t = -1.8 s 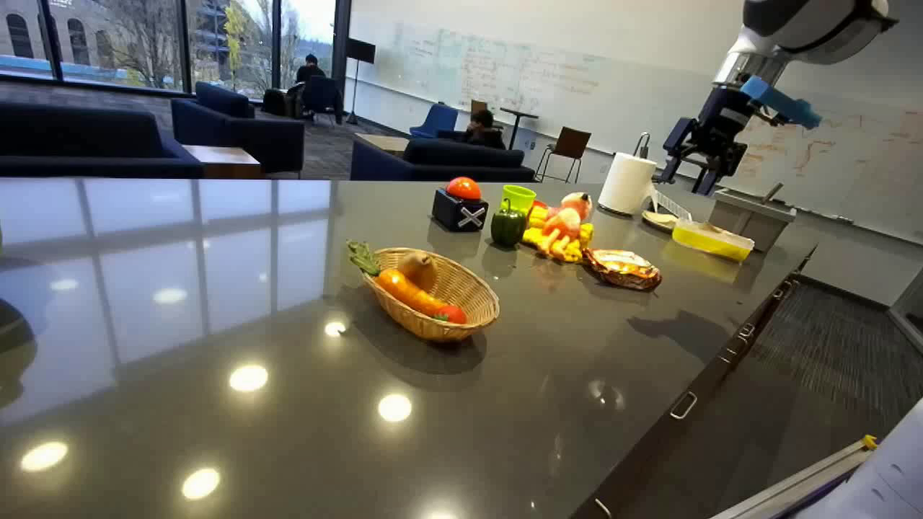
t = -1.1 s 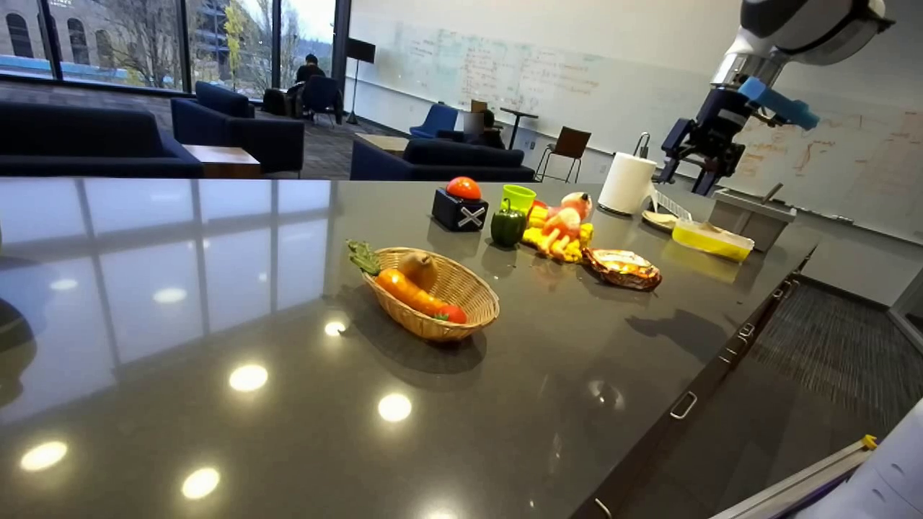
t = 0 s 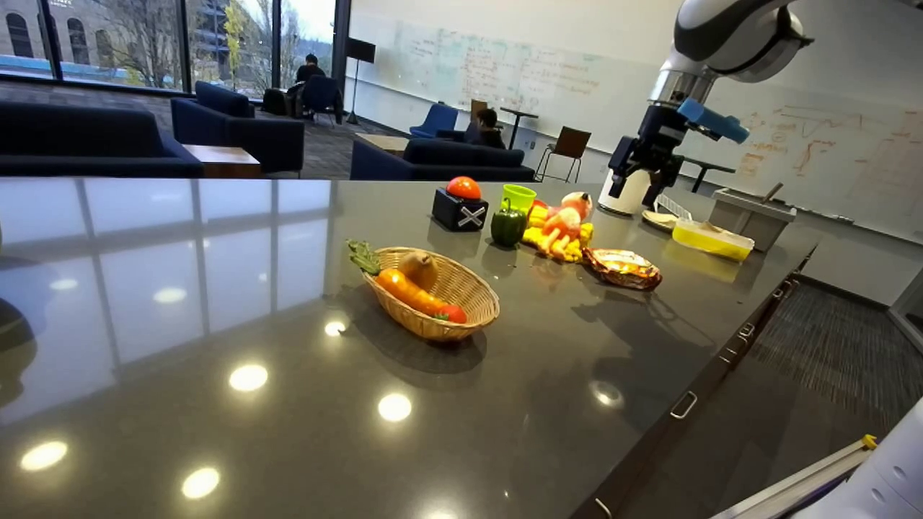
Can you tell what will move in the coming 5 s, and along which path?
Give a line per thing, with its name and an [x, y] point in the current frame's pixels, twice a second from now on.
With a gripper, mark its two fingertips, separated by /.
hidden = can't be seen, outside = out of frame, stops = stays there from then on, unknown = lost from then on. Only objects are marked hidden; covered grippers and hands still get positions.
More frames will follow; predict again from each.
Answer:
gripper: [644, 207]/[614, 199] [620, 209]/[592, 204] [598, 218]/[571, 214] [584, 222]/[558, 219] [585, 222]/[559, 219] [582, 223]/[557, 221] [557, 228]/[532, 228] [527, 233]/[502, 233] [493, 235]/[465, 236] [470, 236]/[436, 232] [456, 241]/[417, 229]

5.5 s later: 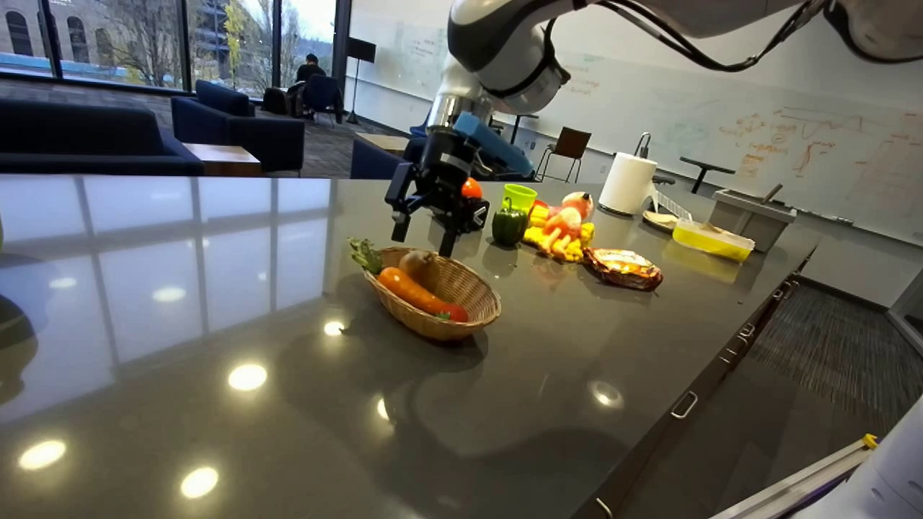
gripper: [443, 256]/[400, 241] [448, 268]/[402, 255] [438, 277]/[414, 271] [437, 275]/[419, 270] [442, 262]/[424, 257] [452, 229]/[435, 222] [476, 202]/[461, 195] [474, 214]/[449, 202] [474, 224]/[435, 206] [468, 236]/[431, 219] [454, 246]/[429, 236]

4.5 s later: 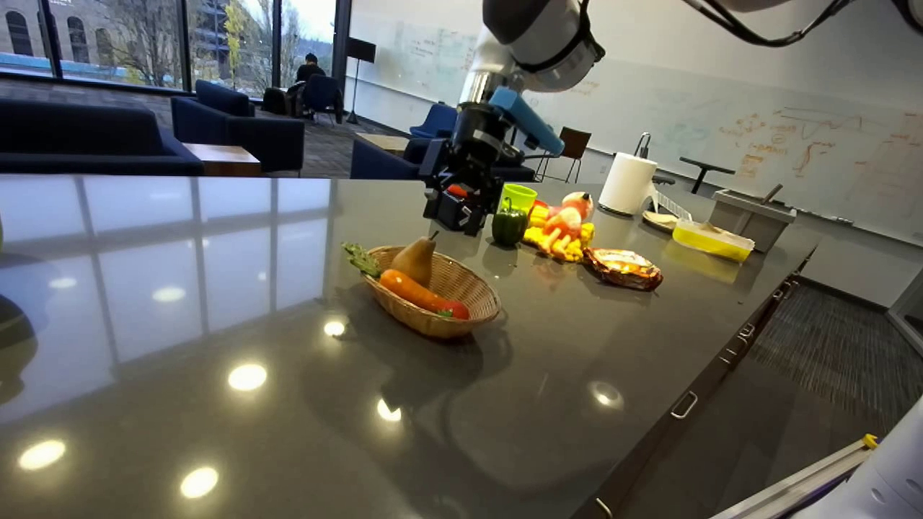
brown pear: [412, 262] [412, 262] [412, 262] [411, 261] [414, 248] [423, 234] [447, 218] [465, 210] [470, 217] [474, 225] [478, 230]
gripper: [469, 235]/[432, 218] [455, 245]/[429, 234] [439, 247]/[436, 246] [435, 247]/[432, 246] [437, 238]/[434, 237] [447, 212]/[444, 211] [473, 193]/[471, 192] [492, 202]/[490, 202] [497, 224]/[495, 224] [499, 222]/[498, 222] [497, 219]/[490, 218]

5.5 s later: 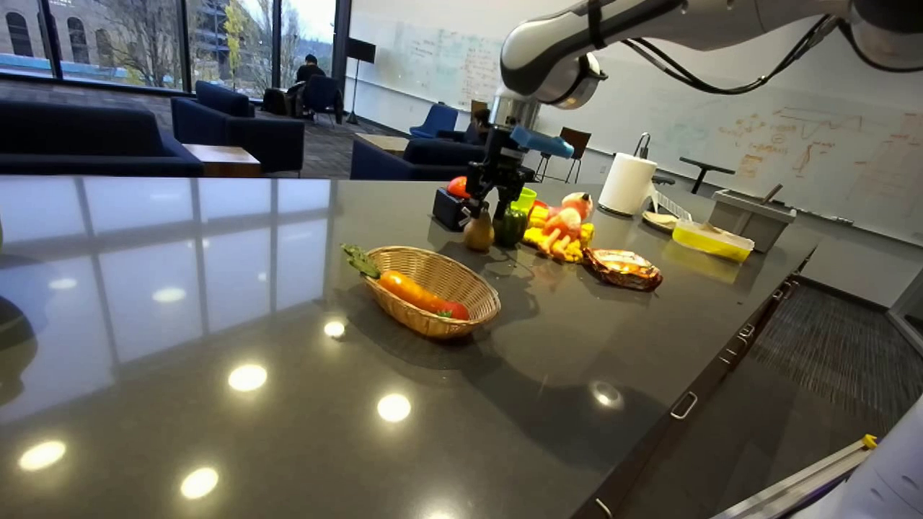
gripper: [497, 220]/[475, 218] [492, 219]/[460, 216] [482, 224]/[446, 220] [467, 229]/[434, 228] [456, 233]/[430, 236] [435, 236]/[411, 238] [425, 251]/[406, 251] [419, 256]/[405, 255] [413, 268]/[402, 268] [401, 279]/[389, 281] [387, 280]/[381, 282]

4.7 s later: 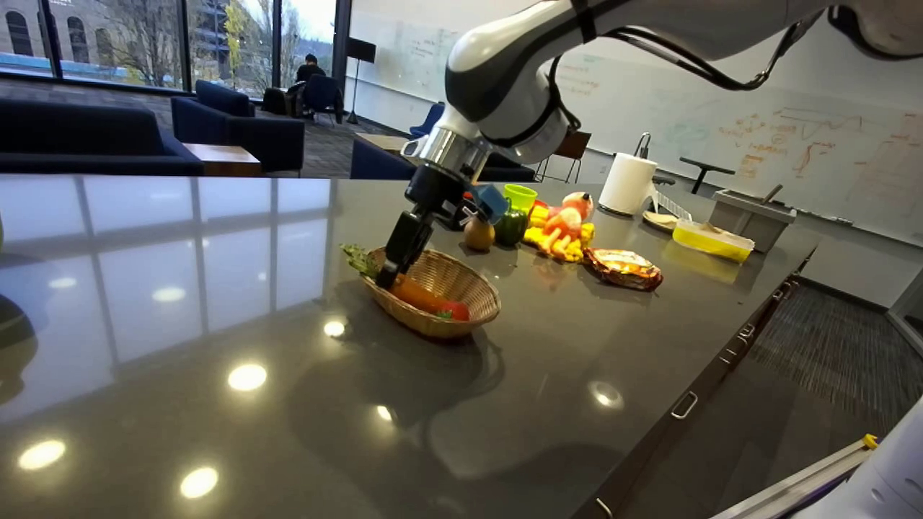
orange carrot with green top: [401, 285] [400, 280] [405, 255] [425, 228] [464, 224] [502, 225] [522, 226] [527, 230] [530, 234] [524, 238] [518, 242]
gripper: [393, 283]/[384, 285] [388, 275]/[382, 276] [391, 250]/[382, 249] [404, 217]/[397, 216] [453, 221]/[451, 224] [491, 224]/[494, 228] [505, 226]/[512, 232] [522, 237]/[533, 243] [518, 242]/[530, 248] [509, 240]/[520, 246] [504, 244]/[514, 250]

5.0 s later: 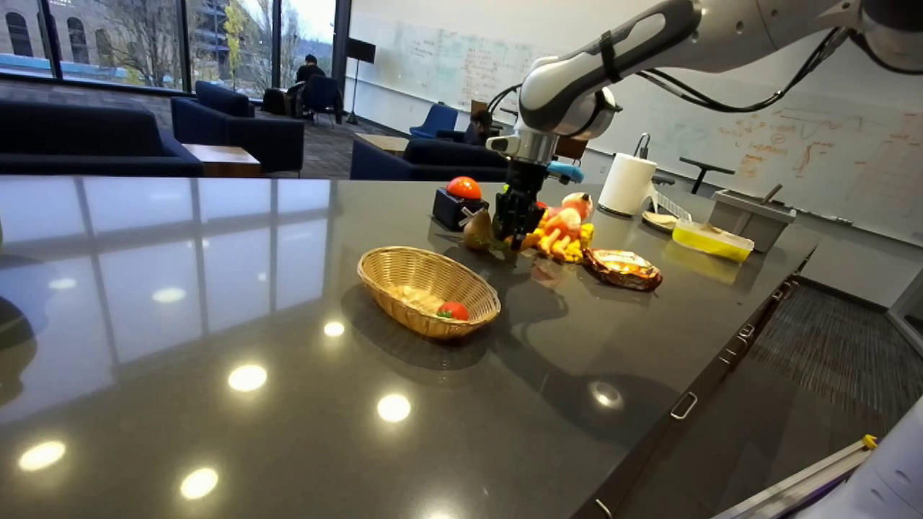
gripper: [504, 244]/[514, 250] [500, 244]/[517, 254] [489, 229]/[504, 242] [486, 223]/[488, 234] [477, 230]/[463, 238] [473, 237]/[449, 242] [473, 249]/[437, 246] [465, 269]/[424, 262] [467, 287]/[424, 281] [468, 297]/[423, 293] [470, 300]/[425, 297]

